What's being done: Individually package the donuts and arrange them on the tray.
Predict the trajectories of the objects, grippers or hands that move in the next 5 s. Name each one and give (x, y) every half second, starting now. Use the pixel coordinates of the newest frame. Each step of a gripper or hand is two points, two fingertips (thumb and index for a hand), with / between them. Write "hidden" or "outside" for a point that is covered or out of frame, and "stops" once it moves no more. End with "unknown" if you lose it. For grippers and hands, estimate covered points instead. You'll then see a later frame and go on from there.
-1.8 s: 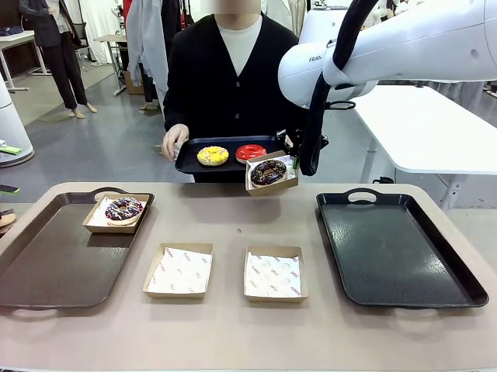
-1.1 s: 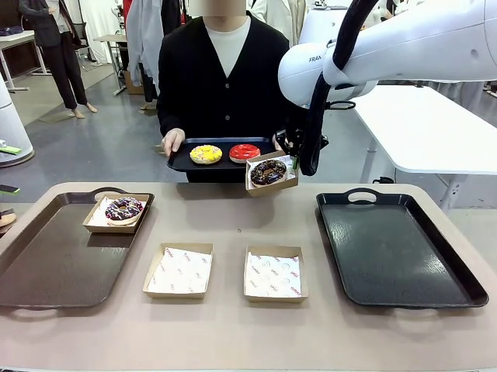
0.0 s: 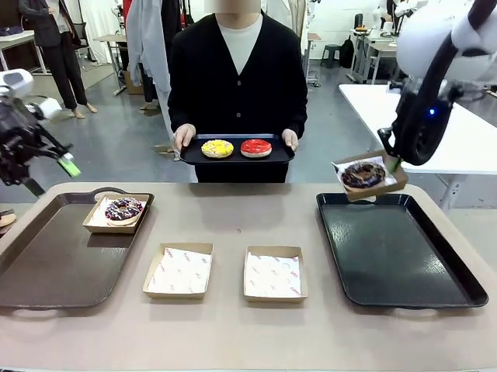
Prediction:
chocolate sprinkled donut: (363, 176) (361, 199) (357, 199) (353, 200) (352, 200) (352, 200) (355, 200) (357, 202) (353, 208) (350, 210) (348, 210)
paper-lined cardboard box: (370, 176) (367, 198) (363, 199) (359, 200) (357, 200) (357, 200) (361, 199) (363, 201) (357, 207) (354, 209) (352, 209)
robot's left gripper: (68, 172)/(38, 192) (115, 221)/(77, 229) (143, 245)/(103, 249) (161, 251)/(123, 250) (161, 250)/(123, 249) (161, 250)/(123, 248) (162, 253)/(123, 251) (164, 262)/(124, 257) (168, 267)/(128, 262) stops
robot's right gripper: (390, 168)/(389, 168) (388, 193)/(387, 193) (377, 197)/(377, 197) (378, 194)/(377, 194) (378, 194)/(377, 194) (378, 194)/(377, 194) (381, 194)/(380, 194) (385, 194)/(384, 194) (379, 203)/(379, 203) (376, 202)/(376, 202) (374, 202)/(373, 202)

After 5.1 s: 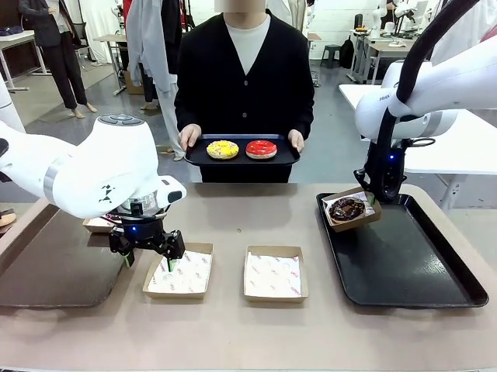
paper-lined cardboard box: (179, 271) (179, 271) (179, 271) (175, 272) (175, 272) (178, 266) (185, 237) (195, 201) (201, 195) (207, 189) (210, 187)
hand on the left: (190, 145)/(185, 150) (191, 146)/(185, 151) (190, 145)/(185, 151) (190, 144)/(184, 149) (190, 143)/(184, 148) (191, 143)/(185, 148) (191, 141)/(184, 147) (194, 140)/(187, 145) (211, 140)/(203, 147) (228, 140)/(220, 148) (237, 137)/(229, 144)
robot's left gripper: (169, 269)/(131, 264) (161, 272)/(138, 269) (159, 272)/(143, 270) (153, 270)/(150, 269) (151, 269)/(151, 269) (152, 268)/(151, 268) (155, 220)/(155, 220) (170, 194)/(170, 194) (182, 183)/(181, 183) (185, 180)/(185, 180) (185, 181)/(185, 181)
robot's right gripper: (373, 203)/(372, 203) (377, 203)/(365, 202) (382, 202)/(361, 201) (388, 200)/(357, 199) (390, 200)/(358, 198) (390, 199)/(358, 197) (421, 191)/(395, 176) (462, 193)/(453, 165) (470, 198)/(470, 167) (464, 194)/(466, 162) (464, 193)/(466, 162)

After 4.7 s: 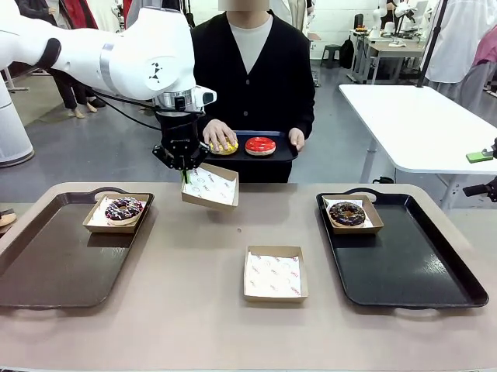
yellow sprinkled donut: (223, 146) (224, 140) (221, 156) (215, 186) (214, 188) (214, 188) (214, 188) (214, 187) (197, 187) (156, 191) (122, 199)
red glazed donut: (260, 146) (260, 147) (260, 148) (261, 151) (258, 153) (251, 153) (251, 153) (255, 152) (261, 151) stops
paper-lined cardboard box: (210, 187) (210, 187) (210, 187) (210, 188) (210, 188) (210, 188) (210, 188) (209, 187) (190, 186) (148, 190) (111, 199)
small black serving tray: (241, 146) (241, 147) (242, 148) (242, 151) (239, 153) (233, 154) (232, 155) (237, 153) (243, 152) stops
hand on the left: (235, 140)/(227, 149) (238, 135)/(231, 141) (238, 151)/(231, 158) (225, 165)/(218, 173) (204, 143)/(196, 147) (187, 147)/(180, 153) (184, 148)/(177, 155) (189, 145)/(181, 152) (194, 141)/(187, 149) stops
hand on the right: (294, 144)/(299, 150) (294, 145)/(299, 150) (294, 146)/(299, 151) (294, 148)/(300, 153) (291, 149)/(297, 154) (285, 149)/(291, 155) (284, 150)/(290, 155) (290, 149)/(295, 155) (296, 149)/(301, 155) stops
robot's left gripper: (186, 181)/(185, 181) (185, 181)/(185, 181) (185, 181)/(185, 181) (185, 181)/(185, 181) (185, 181)/(185, 181) (185, 181)/(185, 181) (185, 181)/(184, 181) (185, 181)/(184, 181) (173, 171)/(173, 171) (118, 173)/(118, 173) (82, 193)/(81, 193)
robot's right gripper: (464, 192)/(465, 161) (464, 193)/(466, 162) (464, 193)/(466, 162) (464, 193)/(466, 162) (464, 193)/(466, 162) (464, 193)/(466, 162) (464, 193)/(466, 162) (464, 193)/(465, 162) (445, 195)/(433, 170) (391, 193)/(364, 177) (342, 216)/(308, 208)

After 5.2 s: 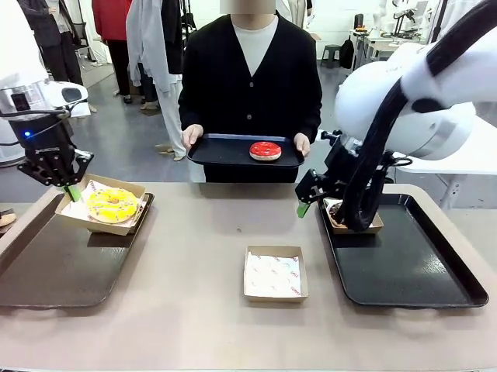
yellow sprinkled donut: (112, 205) (108, 210) (107, 210) (107, 210) (98, 213) (84, 224) (78, 234) (80, 241) (85, 246) (91, 250) (94, 250)
paper-lined cardboard box: (101, 205) (98, 210) (97, 210) (97, 210) (87, 213) (73, 223) (66, 232) (68, 238) (74, 245) (80, 249) (83, 250)
robot's left gripper: (73, 199)/(72, 199) (69, 206)/(69, 206) (69, 205)/(69, 205) (69, 205)/(69, 205) (66, 205)/(66, 205) (42, 219)/(41, 219) (41, 228)/(40, 228) (43, 233)/(43, 233) (51, 239)/(51, 239) (56, 243)/(55, 243) (58, 241)/(58, 241)
robot's right gripper: (336, 221)/(301, 215) (328, 230)/(293, 223) (328, 227)/(293, 220) (327, 227)/(292, 220) (329, 229)/(293, 222) (331, 241)/(294, 238) (323, 256)/(285, 253) (326, 260)/(287, 258) (328, 266)/(289, 264) stops

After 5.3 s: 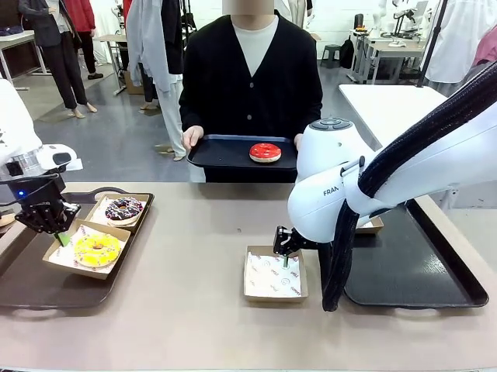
red glazed donut: (266, 153) (265, 152) (265, 151) (264, 151) (264, 150) (264, 150) (263, 150) (261, 150) (260, 150) (255, 144) (246, 142)
paper-lined cardboard box: (275, 274) (275, 274) (275, 274) (276, 274) (276, 270) (272, 249) (270, 206) (265, 190) (259, 182) (255, 177) (255, 177)
hand on the left: (193, 145)/(189, 150) (193, 144)/(189, 150) (193, 144)/(189, 149) (193, 143)/(189, 149) (193, 143)/(189, 149) (193, 143)/(189, 148) (189, 141)/(186, 150) (214, 143)/(211, 153) (246, 147)/(243, 155) (266, 140)/(261, 146) (262, 134)/(254, 140)
robot's left gripper: (62, 243)/(61, 243) (62, 244)/(62, 244) (75, 241)/(47, 242) (78, 240)/(43, 240) (79, 238)/(42, 239) (76, 220)/(43, 230) (23, 175)/(7, 203) outside outside (8, 158)/(7, 193) (8, 157)/(7, 191)
robot's right gripper: (325, 267)/(287, 263) (323, 267)/(285, 263) (313, 269)/(290, 267) (305, 270)/(298, 269) (301, 269)/(300, 269) (299, 246)/(298, 246) (300, 200)/(299, 200) (288, 163)/(287, 163) (282, 164)/(281, 164) (282, 172)/(282, 172) (282, 171)/(282, 171)

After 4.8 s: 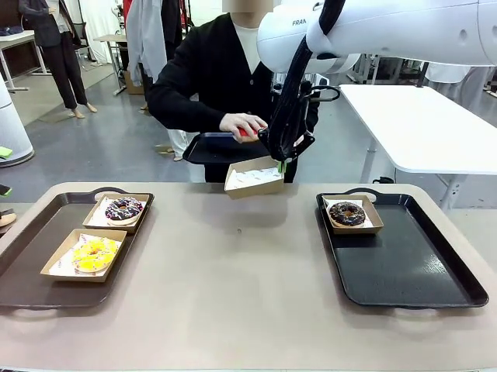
red glazed donut: (248, 135) (241, 152) (247, 160) (252, 167) (257, 175) (319, 164) (380, 169) (393, 195) (389, 220) (388, 220) (394, 223)
paper-lined cardboard box: (255, 177) (255, 177) (257, 178) (259, 178) (262, 178) (327, 165) (389, 167) (403, 194) (398, 219) (398, 219) (404, 222)
small black serving tray: (241, 149) (244, 150) (239, 153) (235, 155) (230, 157) (227, 159) (235, 157) (274, 148) (313, 136) (337, 125) (363, 122)
hand on the left: (266, 126)/(258, 132) (256, 146)/(248, 153) (230, 148)/(223, 154) (205, 150)/(198, 156) (179, 153)/(173, 157) (175, 154)/(169, 158) (180, 156)/(175, 161) (227, 152)/(229, 161) (276, 140)/(276, 149) (321, 132)/(322, 139) (367, 134)/(362, 140)
hand on the right: (294, 147)/(300, 153) (296, 148)/(301, 153) (292, 149)/(297, 154) (288, 150)/(294, 156) (283, 151)/(290, 157) (282, 152)/(288, 159) (287, 150)/(294, 155) (319, 136)/(322, 140) (342, 121)/(346, 123) (348, 108)/(352, 111) (355, 104)/(360, 107)
robot's right gripper: (282, 171)/(282, 171) (282, 171)/(282, 171) (283, 171)/(282, 171) (283, 171)/(282, 171) (289, 167)/(289, 167) (352, 152)/(351, 152) (409, 158)/(408, 158) (423, 186)/(422, 186) (418, 212)/(418, 212) (418, 212)/(418, 212) (422, 214)/(421, 214)

